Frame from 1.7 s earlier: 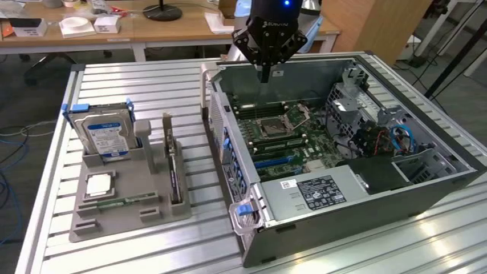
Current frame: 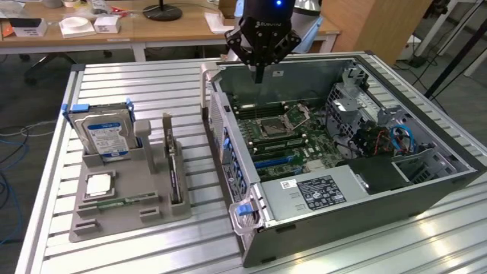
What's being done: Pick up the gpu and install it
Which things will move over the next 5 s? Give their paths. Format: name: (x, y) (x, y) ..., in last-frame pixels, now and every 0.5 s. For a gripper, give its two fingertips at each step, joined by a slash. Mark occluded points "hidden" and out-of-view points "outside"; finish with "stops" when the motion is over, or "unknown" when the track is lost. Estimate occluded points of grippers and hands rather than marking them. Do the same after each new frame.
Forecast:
gripper: (257, 82)/(256, 82) (253, 82)/(252, 82) (249, 82)/(249, 82) (246, 83)/(245, 83) (243, 83)/(243, 83) (240, 83)/(239, 83) (236, 84)/(236, 84) (231, 84)/(231, 84) (227, 85)/(226, 85) (222, 85)/(222, 85) (219, 85)/(218, 85)

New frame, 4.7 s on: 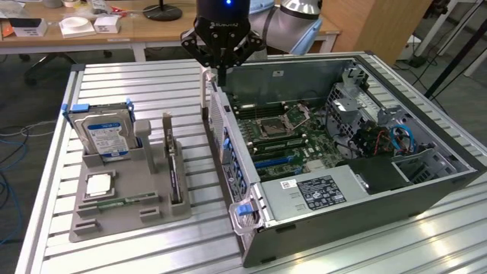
gripper: (221, 85)/(221, 85) (217, 85)/(217, 85) (213, 86)/(212, 86) (209, 86)/(209, 86) (205, 86)/(204, 87) (201, 87)/(200, 87) (197, 87)/(197, 87) (195, 87)/(195, 87) (193, 88)/(192, 88) (190, 88)/(190, 88) (187, 88)/(187, 88)

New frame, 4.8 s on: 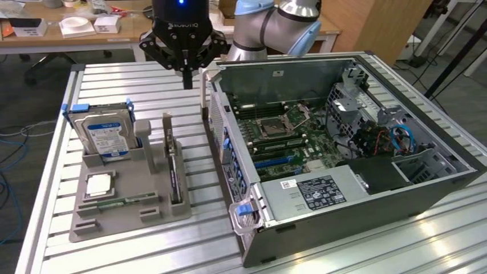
gripper: (188, 88)/(188, 88) (186, 88)/(186, 88) (184, 88)/(183, 88) (181, 89)/(181, 89) (179, 89)/(179, 89) (177, 89)/(176, 89) (175, 89)/(174, 89) (172, 89)/(172, 89) (170, 90)/(170, 90) (169, 90)/(168, 90) (166, 90)/(166, 90)

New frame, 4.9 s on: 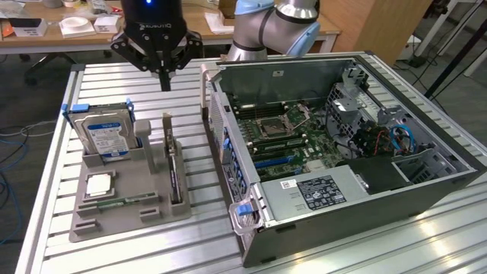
gripper: (167, 90)/(167, 90) (164, 90)/(163, 90) (163, 90)/(163, 90) (163, 90)/(163, 90) (162, 92)/(162, 92) (162, 92)/(162, 92) (162, 92)/(162, 92) (162, 92)/(162, 92) (167, 92)/(157, 93) (173, 91)/(150, 93) (177, 90)/(147, 92)

